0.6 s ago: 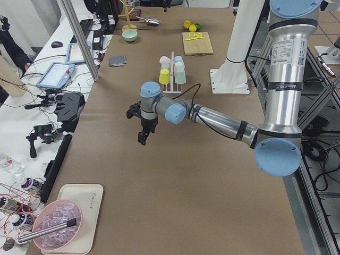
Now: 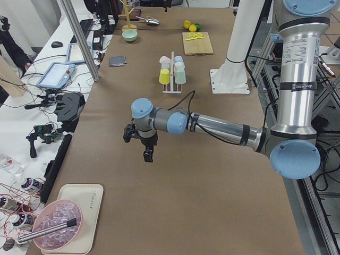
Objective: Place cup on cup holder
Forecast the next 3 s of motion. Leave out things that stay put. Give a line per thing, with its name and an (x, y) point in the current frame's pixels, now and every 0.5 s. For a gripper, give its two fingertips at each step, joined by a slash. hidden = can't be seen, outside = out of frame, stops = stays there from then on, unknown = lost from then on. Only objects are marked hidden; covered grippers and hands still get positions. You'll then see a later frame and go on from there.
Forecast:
robot's left gripper: (151, 161)/(155, 146) (163, 179)/(163, 161) (169, 192)/(169, 173) (168, 196)/(166, 176) (161, 188)/(159, 169) (162, 191)/(160, 172) (162, 191)/(160, 173)

